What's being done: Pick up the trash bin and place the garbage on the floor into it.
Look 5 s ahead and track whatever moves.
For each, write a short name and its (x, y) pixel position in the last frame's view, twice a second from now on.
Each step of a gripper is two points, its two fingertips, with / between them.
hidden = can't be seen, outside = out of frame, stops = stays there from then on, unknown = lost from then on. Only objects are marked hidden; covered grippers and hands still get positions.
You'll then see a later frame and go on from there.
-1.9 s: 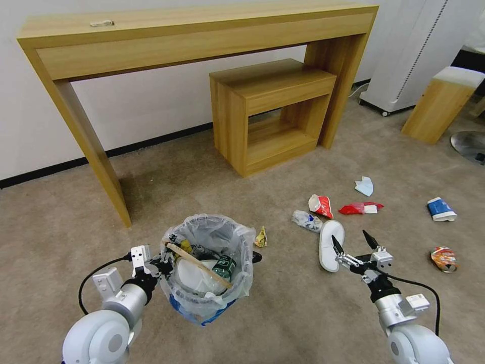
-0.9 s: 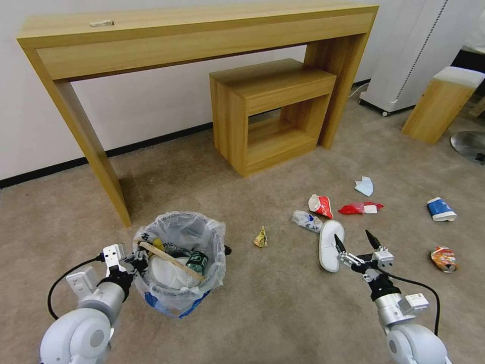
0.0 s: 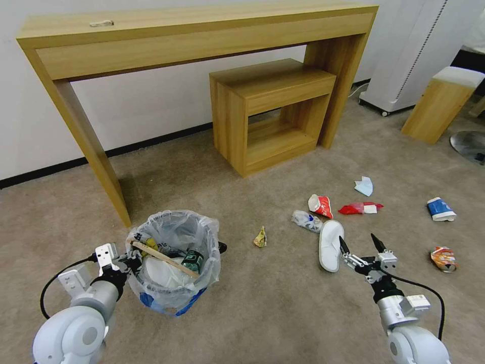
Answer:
white slipper: (331, 246) (331, 246) (331, 246) (331, 246) (332, 251) (333, 256) (336, 263) (338, 271) (343, 283) (346, 297) (348, 301)
robot's right gripper: (372, 236)/(340, 238) (374, 235)/(342, 236) (379, 234)/(346, 235) stops

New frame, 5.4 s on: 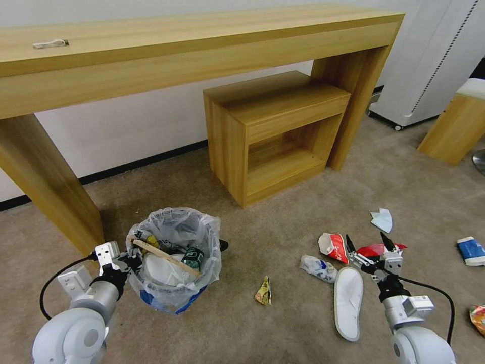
robot's right gripper: (382, 234)/(347, 237) (388, 243)/(354, 243) (396, 263)/(362, 261) (387, 277)/(352, 276) (374, 288)/(341, 286) (371, 286)/(340, 282) (365, 290)/(335, 283) (368, 297)/(338, 290) stops

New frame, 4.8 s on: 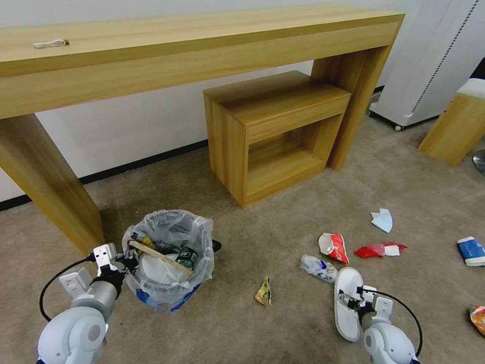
white slipper: (349, 303) (349, 303) (349, 303) (349, 303) (349, 303) (349, 303) (352, 304) (356, 304) (361, 305) stops
robot's right gripper: (369, 299)/(341, 290) (364, 298)/(337, 290) (363, 299)/(336, 291) (360, 295)/(334, 288) (358, 294)/(333, 287) (358, 294)/(333, 287) (357, 294)/(337, 289) (356, 292)/(344, 289) (358, 292)/(350, 290) (356, 291)/(356, 291) (358, 288)/(358, 288)

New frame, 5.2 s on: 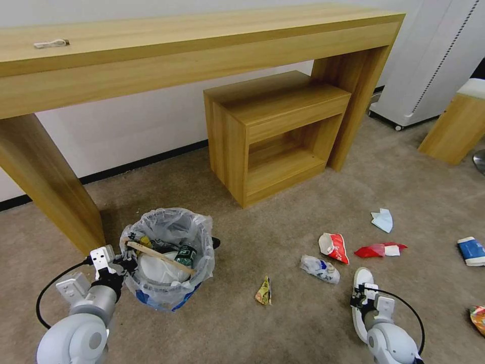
robot's right gripper: (357, 289)/(357, 289) (363, 290)/(348, 286) (371, 294)/(342, 287) (373, 295)/(344, 288) (384, 294)/(354, 287) (385, 296)/(355, 290) (383, 297)/(354, 291) (380, 296)/(351, 290) (383, 297)/(353, 291) (379, 297)/(350, 292) (378, 297)/(349, 292)

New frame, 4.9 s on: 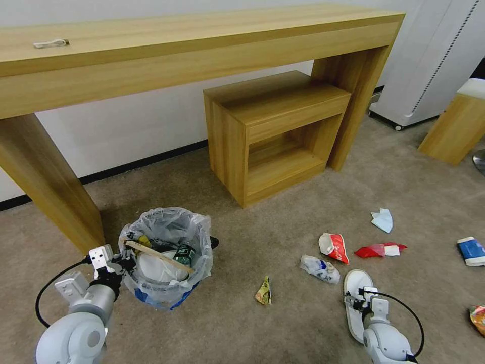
blue trash bin with plastic liner: (166, 257) (167, 257) (167, 257) (168, 256) (169, 256) (173, 259) (177, 261) (183, 266) (192, 271) (199, 279) (203, 281)
white slipper: (359, 306) (360, 306) (360, 306) (360, 306) (359, 303) (353, 294) (347, 286) (332, 274) (312, 261) (294, 255) (279, 248)
robot's left gripper: (134, 243)/(135, 243) (134, 243)/(135, 243) (135, 243)/(136, 243) (136, 242)/(137, 242) (137, 242)/(138, 241) (137, 245)/(138, 245) (144, 247)/(145, 247) (152, 249)/(153, 248) (161, 252)/(162, 252) (169, 259)/(170, 259) (173, 261)/(174, 261)
robot's right gripper: (377, 297)/(349, 292) (380, 298)/(351, 293) (378, 296)/(352, 292) (369, 294)/(357, 292) (361, 293)/(361, 293) (356, 291)/(356, 291) (352, 279)/(352, 279) (328, 255)/(328, 255) (310, 251)/(310, 251) (291, 248)/(291, 248) (276, 245)/(276, 245)

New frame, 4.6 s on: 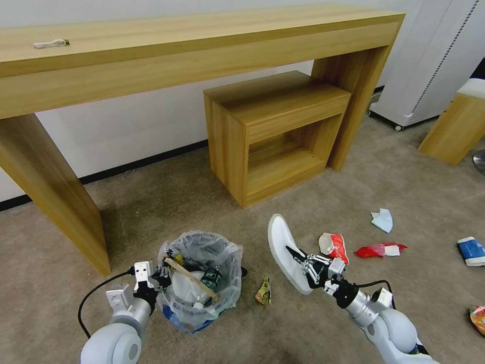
blue trash bin with plastic liner: (201, 281) (204, 281) (207, 282) (210, 282) (213, 282) (217, 281) (220, 281) (222, 280) (224, 280) (223, 279) (218, 277)
white slipper: (290, 254) (276, 246) (261, 238) (247, 232) (235, 227) (222, 223) (214, 224) (208, 227) (208, 241) (219, 274) (213, 272)
robot's left gripper: (170, 260)/(171, 260) (174, 262)/(175, 262) (177, 263)/(178, 263) (181, 263)/(182, 263) (185, 264)/(185, 263) (189, 264)/(189, 264) (193, 265)/(193, 265) (194, 264)/(194, 264) (195, 263)/(195, 263) (194, 260)/(194, 260) (191, 260)/(191, 260)
robot's right gripper: (288, 248)/(288, 248) (272, 240)/(272, 240) (262, 232)/(262, 232) (248, 227)/(248, 227) (238, 224)/(238, 225) (225, 215)/(225, 215) (211, 216)/(211, 216) (207, 221)/(207, 221) (208, 223)/(204, 228) (213, 219)/(197, 239) (227, 211)/(203, 237)

